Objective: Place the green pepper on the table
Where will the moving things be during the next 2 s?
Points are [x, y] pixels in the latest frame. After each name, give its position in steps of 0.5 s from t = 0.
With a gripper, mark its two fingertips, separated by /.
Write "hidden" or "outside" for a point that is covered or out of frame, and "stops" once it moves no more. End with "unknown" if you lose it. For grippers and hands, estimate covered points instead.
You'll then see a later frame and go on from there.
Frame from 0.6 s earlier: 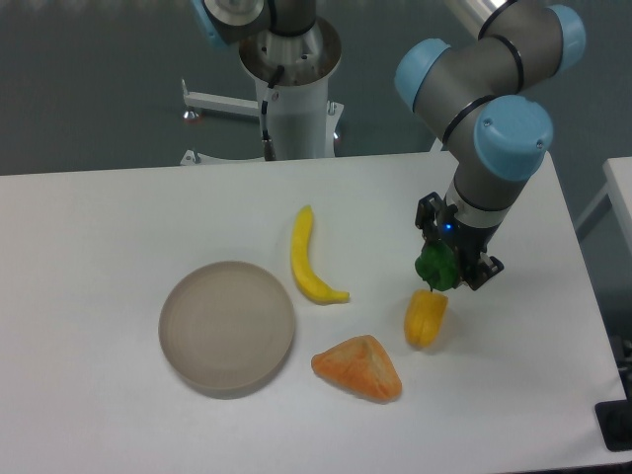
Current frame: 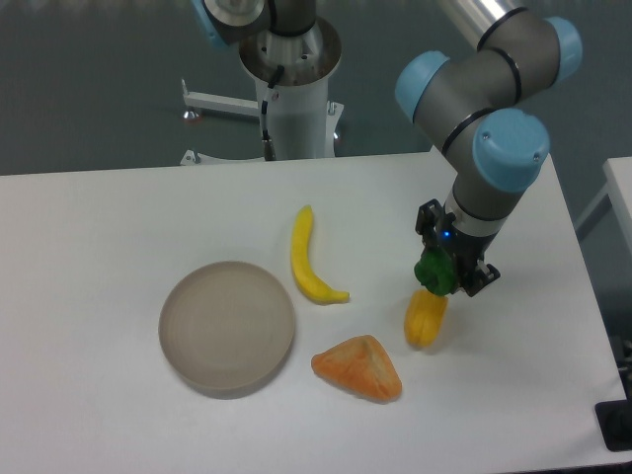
green pepper: [436, 270] [451, 259] [459, 242] [464, 242] [468, 248]
gripper: [442, 277]/[438, 273] [459, 263]/[456, 258] [465, 250]/[463, 243] [478, 258]/[462, 214] [495, 259]/[471, 214]

